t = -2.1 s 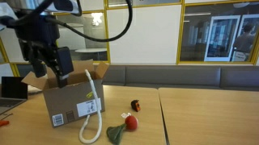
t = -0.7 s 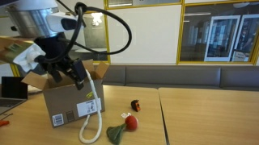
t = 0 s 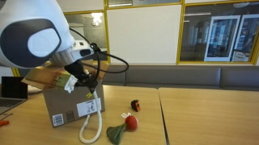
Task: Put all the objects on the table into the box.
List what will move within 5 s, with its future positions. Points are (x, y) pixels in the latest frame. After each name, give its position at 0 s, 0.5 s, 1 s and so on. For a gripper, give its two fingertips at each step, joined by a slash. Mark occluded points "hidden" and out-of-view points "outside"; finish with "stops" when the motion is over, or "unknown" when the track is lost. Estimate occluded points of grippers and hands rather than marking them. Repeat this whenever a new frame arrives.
white rope: (93, 112) (93, 112) (93, 112) (93, 112) (93, 112) (94, 112) (94, 111) (95, 111) (96, 110) (99, 109) (101, 106)
gripper: (92, 91)/(75, 87) (89, 106)/(73, 103) (82, 113)/(65, 111) (93, 112)/(76, 111) (105, 112)/(90, 111) (108, 110)/(94, 110) (105, 111)/(96, 112) (103, 112)/(101, 112) (105, 109)/(103, 110) (104, 98)/(102, 98) (106, 91)/(104, 91)

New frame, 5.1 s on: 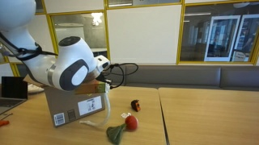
white rope: (102, 106) (96, 97) (91, 89) (80, 77) (76, 78) (76, 85) (76, 92) (78, 95) (80, 97) stops
gripper: (106, 90)/(104, 90) (105, 82)/(103, 82) (92, 62)/(91, 61) (76, 44)/(75, 44) (72, 46)/(71, 46) (77, 59)/(76, 59) (84, 67)/(83, 67) (87, 72)/(86, 71) (87, 74)/(82, 72) (88, 70)/(82, 68) (92, 52)/(86, 51)

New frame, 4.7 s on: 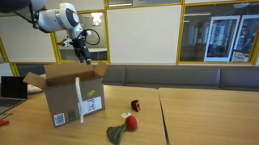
red plush radish with green leaves: (123, 128) (123, 128) (123, 128) (123, 128) (123, 128) (123, 128) (123, 128) (122, 129) (120, 129) (118, 130) (117, 131)
gripper: (89, 64)/(83, 63) (94, 49)/(88, 48) (100, 57)/(93, 57) (118, 84)/(109, 80) (128, 102)/(118, 94) (135, 116)/(125, 107) (140, 121)/(130, 113) (141, 126)/(131, 117) (135, 126)/(126, 117) (130, 128)/(122, 120) (125, 128)/(122, 124)

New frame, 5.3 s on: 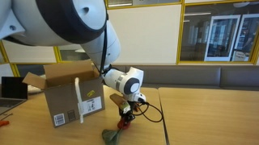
white rope: (79, 97) (79, 97) (79, 97) (79, 97) (78, 97) (71, 96) (76, 95) (79, 95) (78, 97) (77, 99) (76, 99)
red plush radish with green leaves: (116, 131) (110, 132) (102, 128) (94, 117) (87, 106) (80, 92) (77, 81) (75, 74) (75, 74) (76, 75) (77, 76)
gripper: (124, 127)/(123, 125) (117, 128)/(116, 126) (107, 120)/(105, 119) (95, 106)/(93, 105) (87, 96)/(86, 96) (80, 82)/(79, 82) (77, 71)/(75, 71) (74, 62)/(72, 62) (74, 67)/(72, 67) (78, 75)/(76, 75) (79, 77)/(77, 77)

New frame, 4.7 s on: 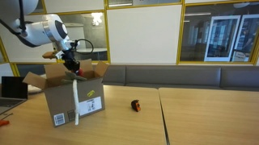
gripper: (78, 76)/(77, 76) (81, 78)/(79, 78) (87, 78)/(80, 77) (90, 68)/(82, 67) (100, 58)/(92, 57) (117, 65)/(108, 64) (130, 77)/(118, 76) (134, 88)/(120, 87) (134, 95)/(119, 95) (134, 99)/(121, 100) (139, 103)/(126, 106)

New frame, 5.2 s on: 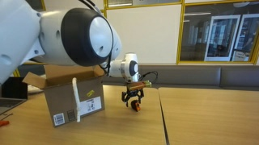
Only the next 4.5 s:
orange and black tape measure: (136, 106) (136, 106) (136, 106) (136, 106) (135, 106) (135, 106) (133, 103) (129, 95) (124, 83) (119, 70)
gripper: (140, 104)/(128, 107) (139, 101)/(129, 104) (140, 101)/(131, 106) (142, 103)/(133, 108) (140, 104)/(132, 108) (137, 108)/(133, 110) (137, 106)/(133, 107) (133, 96)/(129, 98) (127, 84)/(123, 86) (122, 70)/(118, 72)

